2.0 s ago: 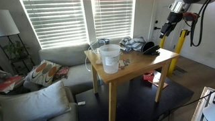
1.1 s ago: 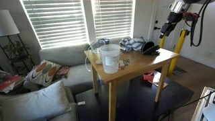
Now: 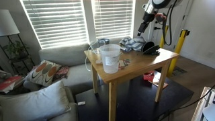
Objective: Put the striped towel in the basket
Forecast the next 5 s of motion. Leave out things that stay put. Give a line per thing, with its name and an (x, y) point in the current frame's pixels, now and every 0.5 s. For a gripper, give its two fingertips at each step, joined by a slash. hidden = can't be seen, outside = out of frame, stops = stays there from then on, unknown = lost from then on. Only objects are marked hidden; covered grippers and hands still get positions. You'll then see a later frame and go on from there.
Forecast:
striped towel: (133, 44) (133, 44) (133, 44) (133, 44) (134, 42) (137, 34) (144, 26) (159, 26) (163, 36) (157, 50) (153, 60)
gripper: (143, 32)/(139, 36) (138, 38)/(134, 41) (137, 41)/(134, 44) (135, 42)/(134, 43) (136, 38)/(135, 38) (139, 22)/(139, 23) (150, 4)/(150, 4) outside (166, 9)/(165, 9) (158, 28)/(158, 28) (158, 39)/(158, 39)

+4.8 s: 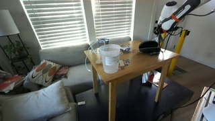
striped towel: (152, 59) (154, 61) (153, 61) (153, 58) (154, 53) (154, 52) (153, 55) (150, 62) (149, 66) (149, 68) (149, 69)
black zippered case: (149, 47) (147, 46) (147, 46) (146, 46) (146, 46) (145, 46) (145, 46) (142, 46) (140, 46) (139, 46) (138, 46)
small dark green object: (154, 53) (152, 54) (151, 54) (150, 54) (150, 54) (150, 54) (150, 54) (150, 54) (150, 54) stops
gripper: (157, 36)/(157, 36) (158, 38)/(157, 38) (157, 36)/(156, 37) (156, 35)/(155, 35) (156, 28)/(156, 28) (159, 25)/(159, 25) (155, 31)/(155, 30) (152, 35)/(152, 35) (151, 43)/(151, 43) (153, 47)/(152, 47) (154, 49)/(153, 49)

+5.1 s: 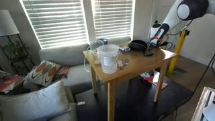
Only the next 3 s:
striped towel: (149, 69) (148, 71) (149, 72) stops
black zippered case: (138, 46) (134, 45) (133, 44) stops
gripper: (153, 49)/(153, 49) (152, 53)/(152, 54) (151, 56)/(150, 56) (154, 50)/(150, 51) (156, 40)/(149, 42) (157, 32)/(152, 34) (154, 30)/(152, 32)

